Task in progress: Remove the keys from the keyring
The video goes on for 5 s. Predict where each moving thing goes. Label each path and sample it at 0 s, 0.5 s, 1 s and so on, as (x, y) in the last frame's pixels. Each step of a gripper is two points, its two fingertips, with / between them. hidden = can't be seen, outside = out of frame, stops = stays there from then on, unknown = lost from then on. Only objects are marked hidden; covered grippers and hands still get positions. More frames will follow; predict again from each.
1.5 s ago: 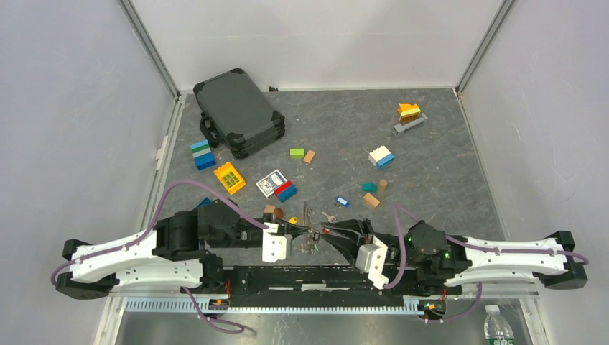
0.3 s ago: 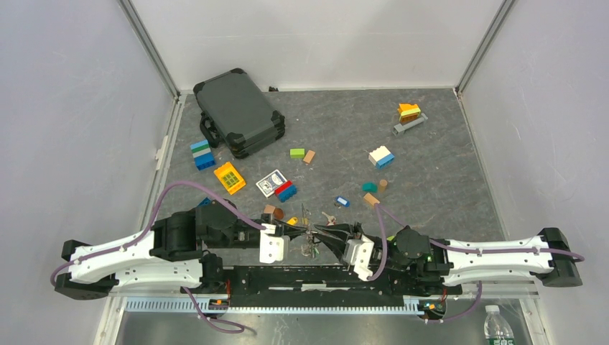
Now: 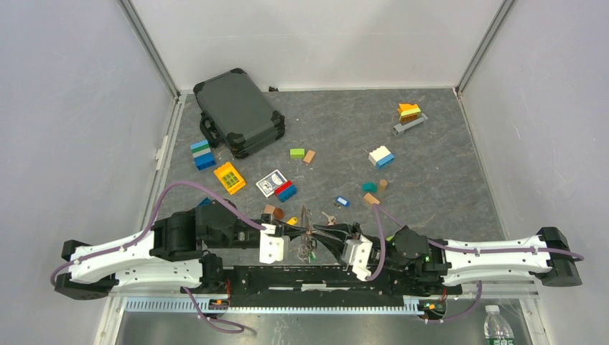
metal keyring with keys: (306, 235) (307, 235) (308, 235) (310, 235) (311, 234) (308, 228) (306, 224) (306, 221) (307, 223) stops
robot's left gripper: (307, 231)/(307, 231) (306, 231)/(306, 231) (306, 231)/(306, 231) (307, 231)/(307, 231) (308, 230)/(308, 230) (308, 226)/(308, 226) (306, 222)/(306, 222) stops
robot's right gripper: (311, 233)/(312, 227) (313, 229)/(313, 229) (314, 229)/(314, 229) (316, 226)/(316, 226) (313, 227)/(313, 227) (312, 223)/(312, 223) (310, 219)/(310, 219) (312, 213)/(312, 213) (318, 212)/(318, 212) stops

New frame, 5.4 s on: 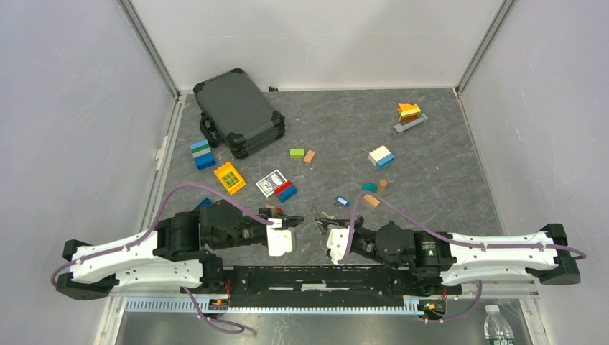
robot's left gripper: (304, 219)/(304, 219) (304, 221)/(304, 221) (297, 210)/(301, 228) (308, 211)/(313, 229) (306, 208)/(310, 220) stops
robot's right gripper: (320, 219)/(320, 219) (320, 219)/(320, 219) (320, 207)/(320, 207) (318, 207)/(318, 207) (316, 211)/(316, 211) (315, 212)/(315, 212) (314, 213)/(314, 213) (313, 215)/(313, 215) (315, 216)/(315, 216) (318, 217)/(318, 217) (322, 217)/(322, 217)

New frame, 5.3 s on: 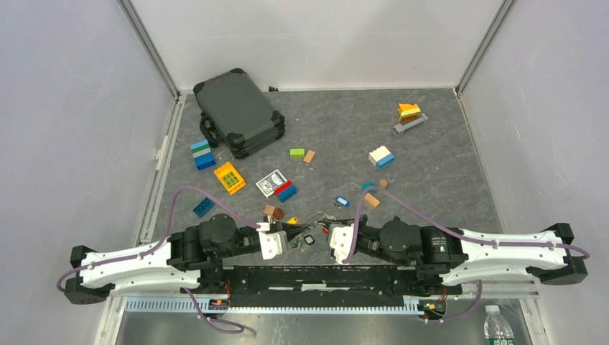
robot's right gripper: (323, 220)/(323, 220) (319, 225)/(319, 225) (318, 228)/(318, 228) (318, 228)/(318, 228) (318, 225)/(318, 225) (314, 226)/(314, 226) (309, 224)/(309, 224) (315, 221)/(316, 216) (320, 229)/(321, 222) (314, 231)/(315, 227) (311, 234)/(311, 230)

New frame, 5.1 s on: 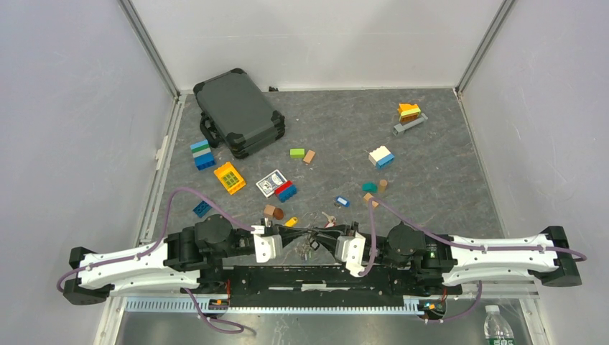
metal keyring with keys: (308, 241) (309, 239) (310, 238) (313, 233) (317, 228) (315, 227) (311, 229) (310, 236) (312, 240) stops
robot's right gripper: (310, 235)/(311, 231) (310, 233)/(311, 231) (311, 231)/(311, 231) (316, 225)/(316, 225) (318, 225)/(318, 225) (317, 227)/(317, 227) (316, 229)/(316, 225) (319, 231)/(319, 225) (313, 236)/(314, 229) (312, 238)/(312, 232) (309, 239)/(310, 234)

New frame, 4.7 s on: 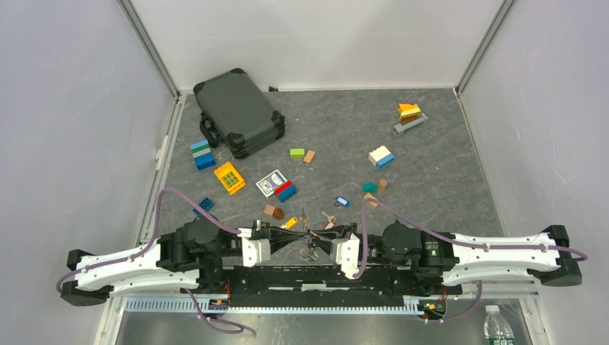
robot's right gripper: (311, 239)/(311, 233) (309, 237)/(309, 235) (313, 229)/(313, 229) (309, 228)/(309, 228) (316, 224)/(316, 224) (317, 227)/(317, 227) (314, 230)/(314, 230) (312, 228)/(312, 228) (309, 227)/(309, 227) (310, 224)/(310, 224) (314, 224)/(314, 224)

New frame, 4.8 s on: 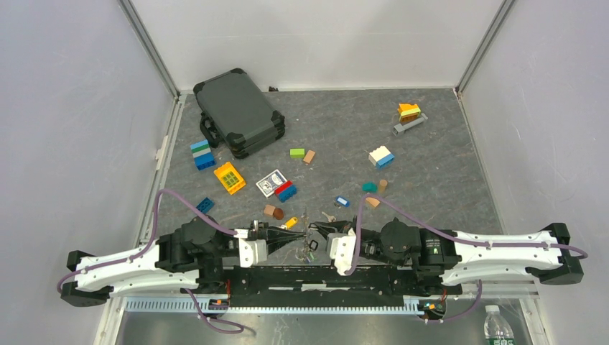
robot's right gripper: (314, 223)/(314, 223) (313, 226)/(313, 226) (314, 228)/(314, 228) (314, 230)/(314, 230) (314, 233)/(314, 233) (312, 232)/(312, 232) (310, 225)/(310, 225) (317, 233)/(318, 224) (311, 238)/(311, 231) stops

